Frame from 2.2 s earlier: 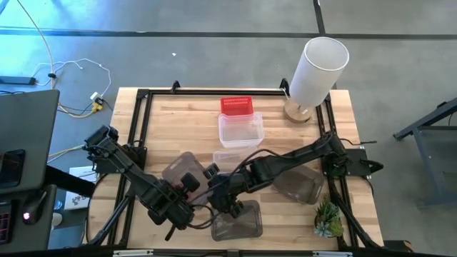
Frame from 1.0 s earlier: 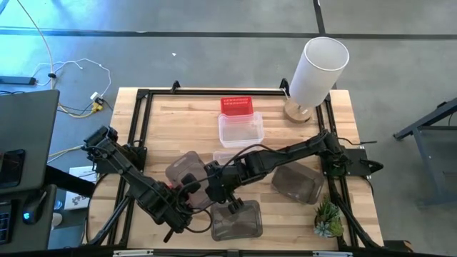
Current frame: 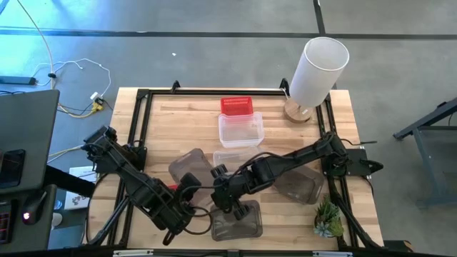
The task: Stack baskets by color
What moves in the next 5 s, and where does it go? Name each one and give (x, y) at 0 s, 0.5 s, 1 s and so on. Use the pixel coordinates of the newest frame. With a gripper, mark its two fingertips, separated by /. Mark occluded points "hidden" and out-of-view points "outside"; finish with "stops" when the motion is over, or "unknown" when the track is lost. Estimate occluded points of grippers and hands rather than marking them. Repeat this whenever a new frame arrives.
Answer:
smoky gray plastic basket: (196, 178) (209, 183) (221, 184) (231, 179) (240, 182) (246, 193) (245, 214) (241, 222) (238, 218) stops
robot's left gripper: (190, 198)/(186, 204) (193, 192)/(189, 198) (182, 192)/(179, 200) (180, 191)/(178, 199) (182, 190)/(179, 197) (185, 183)/(184, 191) (187, 180)/(186, 189) stops
robot's right gripper: (218, 200)/(218, 200) (227, 203)/(227, 203) (243, 204)/(243, 203) (254, 198)/(254, 198) (263, 193)/(263, 193) (274, 203)/(274, 203) (273, 216)/(273, 216) (266, 218)/(266, 218) (261, 213)/(261, 213) (262, 212)/(262, 212) (263, 208)/(263, 208)

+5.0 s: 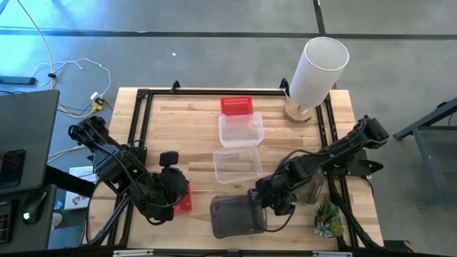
smoky gray plastic basket: (239, 216) (245, 218) (243, 213) (238, 208) (233, 204) stops
smoky gray plastic basket: (236, 217) (242, 217) (241, 213) (237, 208) (233, 204) stops
robot's left gripper: (189, 183)/(189, 191) (189, 183)/(189, 191) (189, 183)/(189, 191) (189, 183)/(189, 191) (189, 184)/(188, 192) (187, 185)/(186, 194) (186, 186)/(185, 193) (184, 181)/(183, 188) (185, 164)/(185, 170) (189, 146)/(189, 152) (191, 140)/(191, 146)
robot's right gripper: (263, 208)/(263, 208) (267, 208)/(267, 208) (267, 207)/(267, 207) (263, 207)/(261, 206) (258, 198)/(253, 195) (254, 195)/(251, 189) (254, 194)/(254, 188) (250, 171)/(250, 165) (245, 155)/(245, 149) (240, 152)/(239, 146) (240, 155)/(239, 150)

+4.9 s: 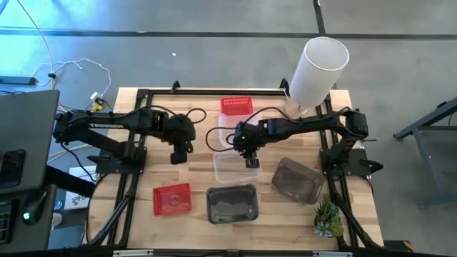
clear plastic basket: (238, 165) (238, 165) (237, 165) (238, 166) (237, 166) (238, 159) (238, 138) (237, 118) (239, 119) (239, 126) (235, 131)
robot's right gripper: (240, 155)/(239, 150) (239, 154)/(238, 148) (239, 155)/(239, 152) (241, 155)/(240, 153) (241, 153)/(241, 153) (240, 145)/(240, 145) (243, 118)/(243, 118) (240, 95)/(240, 95) (239, 102)/(239, 102) (239, 108)/(239, 108) (238, 114)/(238, 114)

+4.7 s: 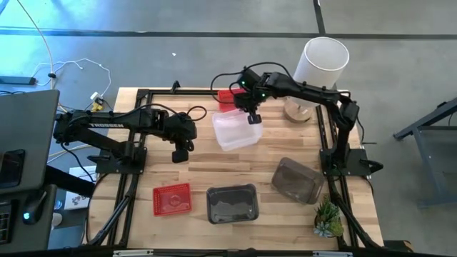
clear plastic basket: (238, 129) (233, 131) (233, 132) (233, 132) (233, 132) (229, 133) (220, 135) (210, 137) (198, 138) (193, 137) (193, 137)
clear plastic basket: (237, 130) (233, 132) (233, 133) (233, 133) (233, 133) (229, 134) (220, 136) (210, 137) (198, 138) (193, 138) (193, 138)
robot's right gripper: (239, 111)/(239, 111) (238, 116)/(238, 116) (239, 114)/(240, 109) (255, 116)/(257, 110) (264, 122)/(267, 116) (259, 128)/(263, 123) (243, 131)/(246, 126) (231, 135)/(236, 130) (221, 137)/(224, 133) (217, 137)/(221, 133) (234, 143)/(237, 137)

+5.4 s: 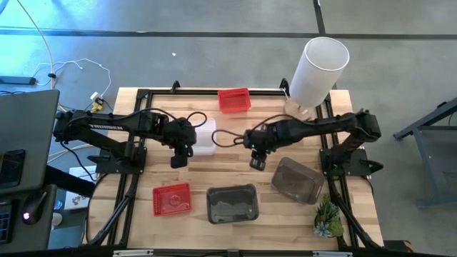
smoky gray plastic basket: (298, 181) (298, 181) (298, 181) (298, 181) (298, 181) (294, 176) (287, 169) (281, 161) (267, 156) (248, 166) (238, 185)
robot's right gripper: (252, 154)/(255, 147) (276, 151)/(278, 144) (292, 149)/(295, 143) (307, 156)/(311, 149) (300, 163)/(303, 157) (299, 167)/(303, 162) (298, 167)/(299, 167) (289, 151)/(289, 151) (273, 136)/(273, 136) (251, 148)/(251, 148) (237, 167)/(237, 167)

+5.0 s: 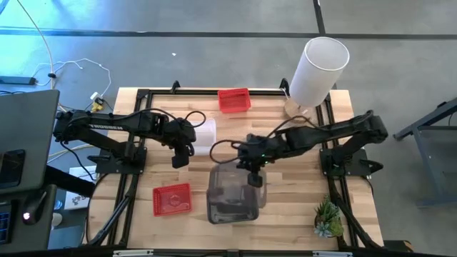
smoky gray plastic basket: (233, 204) (233, 204) (235, 202) (239, 199) (243, 196) (256, 190) (271, 183) (276, 181) stops
smoky gray plastic basket: (233, 204) (233, 204) (235, 202) (239, 199) (243, 196) (256, 190) (271, 183) (276, 181) stops
smoky gray plastic basket: (238, 185) (237, 191) (238, 194) (241, 195) (244, 195) (256, 189) (271, 183) (276, 180) stops
robot's right gripper: (237, 167)/(237, 167) (233, 176)/(233, 176) (232, 178)/(232, 178) (233, 182)/(233, 182) (238, 181)/(238, 181) (254, 174)/(254, 174) (267, 167)/(267, 167) (272, 166)/(272, 165) (272, 169)/(272, 162) (262, 174)/(265, 167) (239, 193)/(240, 185)

